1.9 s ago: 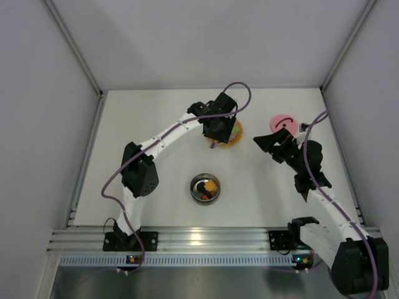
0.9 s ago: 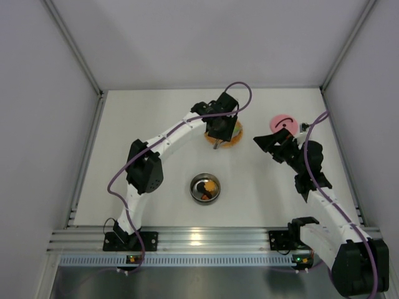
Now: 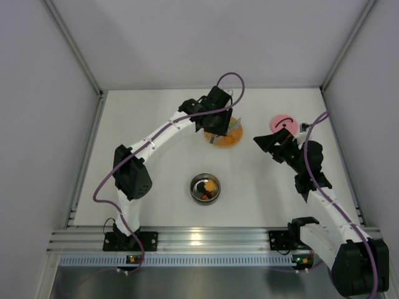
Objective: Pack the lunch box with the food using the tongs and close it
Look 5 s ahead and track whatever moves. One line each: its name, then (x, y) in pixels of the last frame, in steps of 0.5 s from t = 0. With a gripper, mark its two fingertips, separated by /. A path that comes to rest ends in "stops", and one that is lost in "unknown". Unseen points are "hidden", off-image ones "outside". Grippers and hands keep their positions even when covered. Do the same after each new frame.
metal tongs: (224, 130) (209, 143) (189, 167) (185, 181) (183, 185) (194, 165) (216, 136) (216, 135) (217, 135) (216, 135) (213, 133)
green round food piece: (232, 123) (218, 134) (202, 157) (199, 176) (201, 187) stops
robot's left gripper: (217, 132)/(225, 134) (201, 145)/(209, 147) (180, 169)/(189, 172) (175, 186)/(183, 189) (172, 187)/(183, 192) (185, 167)/(195, 171) (209, 135)/(220, 137) (208, 136)/(219, 139) (209, 136)/(220, 139) (210, 139)/(219, 141) (207, 135)/(215, 137)

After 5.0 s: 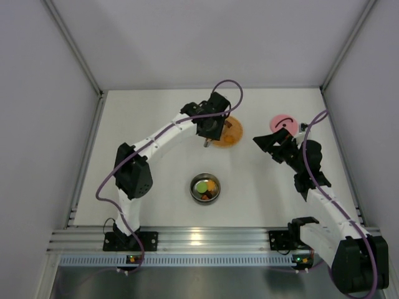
metal tongs: (214, 133) (192, 146) (177, 176) (177, 190) (180, 190) (188, 177) (206, 148) (221, 129) (220, 128) (221, 129) (220, 132)
orange round cracker: hidden (203, 135) (194, 165) (196, 183) (199, 191) stops
robot's left gripper: (209, 136)/(216, 138) (185, 149)/(193, 151) (168, 178)/(175, 181) (169, 192)/(176, 196) (170, 194)/(178, 198) (175, 187)/(184, 191) (196, 150)/(207, 154) (213, 132)/(224, 135) (212, 129)/(223, 132) (213, 130)/(223, 134) (213, 133)/(221, 136)

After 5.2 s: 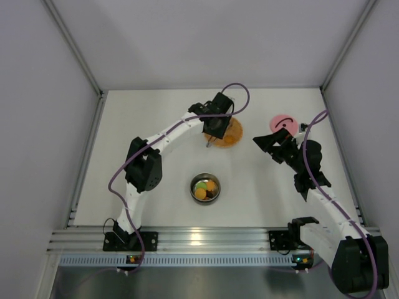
metal tongs: (219, 133) (212, 135) (200, 144) (190, 167) (182, 184) (192, 169) (214, 143) (219, 140) stops
brown square food piece: (228, 124) (221, 126) (212, 134) (209, 164) (208, 193) stops
robot's left gripper: (213, 134)/(220, 137) (210, 126)/(217, 128) (193, 147)/(201, 150) (179, 171)/(186, 175) (174, 187)/(182, 191) (181, 172)/(191, 177) (205, 144)/(216, 148) (209, 142)/(220, 145) stops

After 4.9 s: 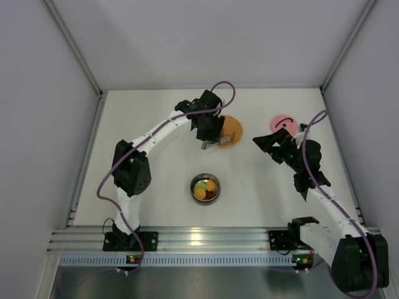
metal tongs: (218, 138) (216, 138) (214, 136) (211, 131) (194, 148) (180, 173) (178, 185) (180, 186) (178, 150) (169, 127) (157, 128)
orange swirl cookie: (226, 135) (224, 135) (222, 132) (219, 126) (207, 141) (197, 166) (197, 179) (201, 188) stops
robot's left gripper: (209, 142)/(219, 144) (208, 143)/(216, 144) (207, 141)/(215, 142) (204, 134)/(212, 135) (185, 151)/(193, 154) (171, 178)/(179, 181) (169, 191)/(177, 195) (172, 188)/(180, 192) (170, 155)/(182, 157) (162, 133)/(173, 130) (150, 136)/(161, 132)

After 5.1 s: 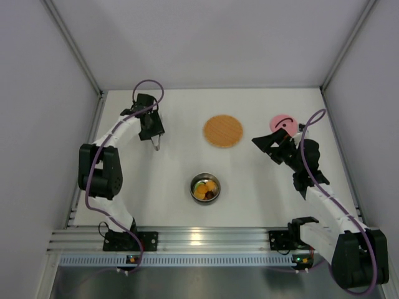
metal tongs: (155, 129) (155, 142) stops
pink round lid: (284, 126) (284, 126) (284, 126) (284, 126) (284, 126) (285, 127) (273, 124) (242, 135) (208, 175) (204, 187) (205, 188)
robot's left gripper: (150, 138)/(161, 134) (150, 153)/(164, 148) (148, 138)/(164, 132) (140, 149)/(157, 145) (135, 150)/(153, 147) stops
robot's right gripper: (253, 139)/(264, 148) (253, 139)/(264, 148) (256, 138)/(269, 147) (265, 89)/(278, 101) (279, 112)/(290, 121) (284, 120)/(293, 128) (288, 127)/(288, 127) (231, 125)/(231, 125) (205, 173)/(205, 173) (201, 181)/(201, 181) (203, 182)/(203, 182)

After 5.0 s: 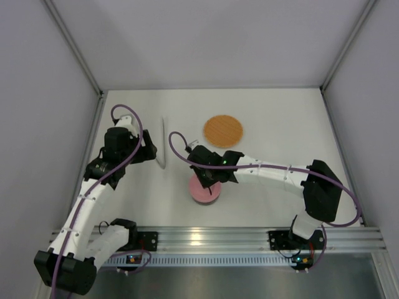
robot's right gripper: (203, 182)/(203, 182) (203, 182)/(203, 182) (197, 180)/(197, 180) (193, 180)/(197, 179) (197, 180)/(203, 177) (198, 181)/(206, 177) (196, 183)/(204, 178) (196, 181)/(206, 174) (195, 171)/(209, 161) (226, 153)/(251, 146) (237, 152)/(262, 147)

